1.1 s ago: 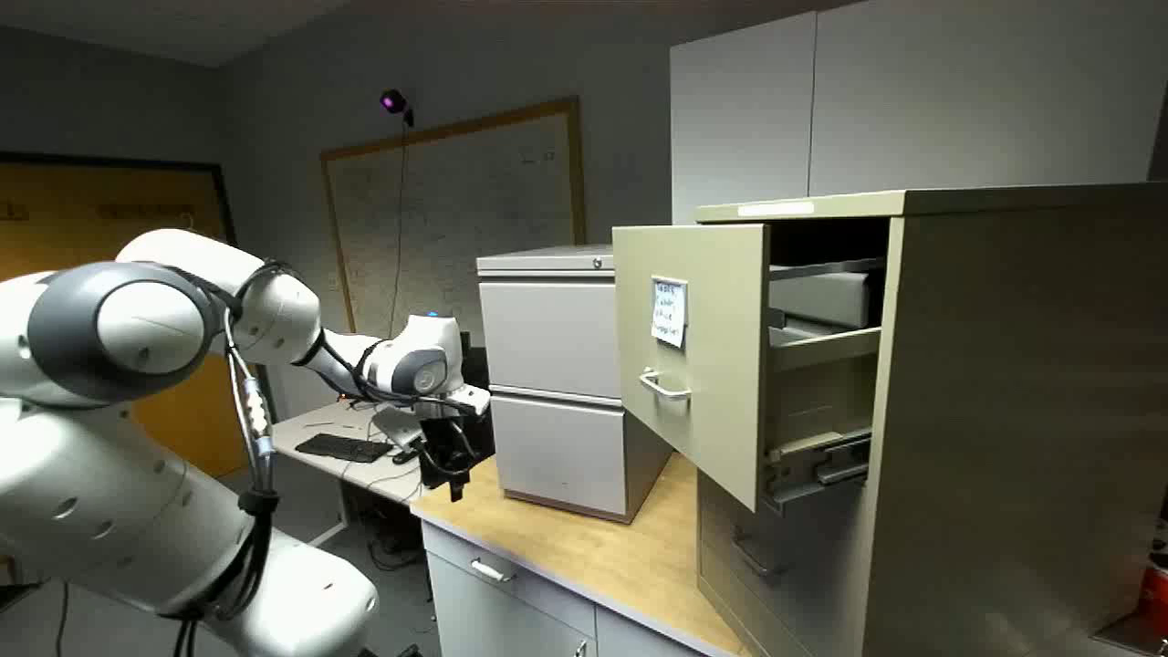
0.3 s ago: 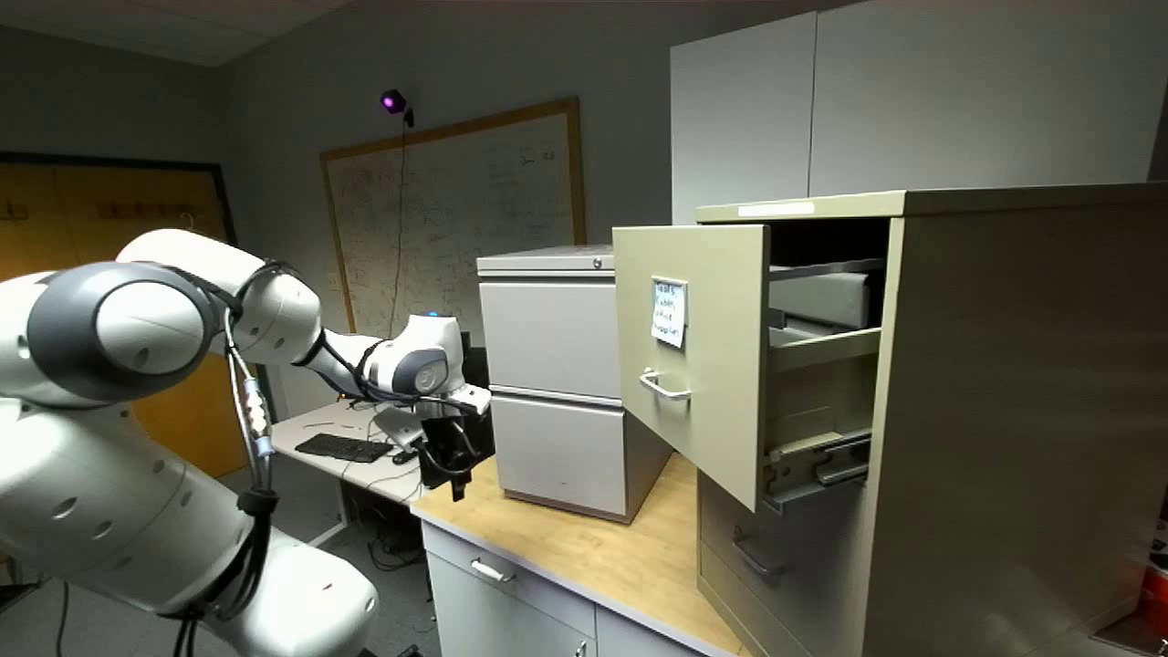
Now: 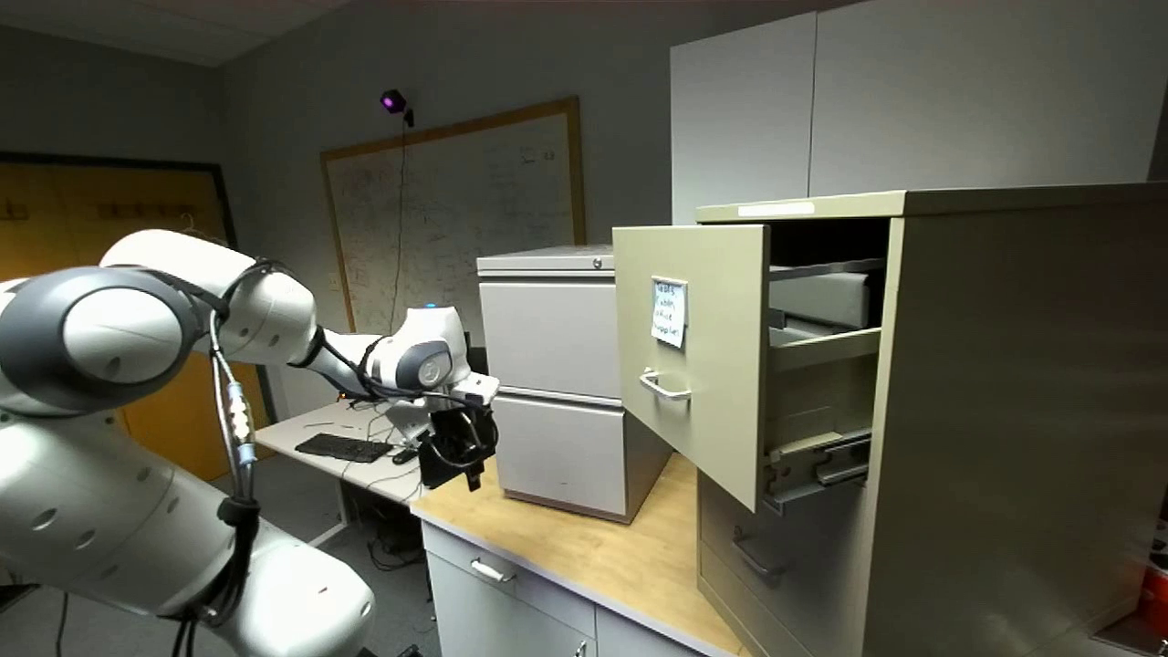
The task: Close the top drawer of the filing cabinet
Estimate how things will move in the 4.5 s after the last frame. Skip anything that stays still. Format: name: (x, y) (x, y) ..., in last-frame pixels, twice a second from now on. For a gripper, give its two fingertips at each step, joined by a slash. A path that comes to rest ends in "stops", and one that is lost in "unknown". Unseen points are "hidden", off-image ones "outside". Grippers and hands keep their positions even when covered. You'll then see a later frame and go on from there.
beige filing cabinet drawer with paper label: (734, 354) (734, 354) (734, 354) (734, 354) (734, 354) (734, 354) (741, 353) (756, 348) (778, 342) (793, 338)
gripper: (472, 487)/(455, 470) (509, 466)/(505, 460) (544, 436)/(544, 436) (566, 381)/(566, 381) (583, 321)/(583, 321) (611, 300)/(611, 299) (629, 303)/(629, 303) (653, 304)/(653, 304) (691, 331)/(691, 331) (708, 333)/(708, 333)

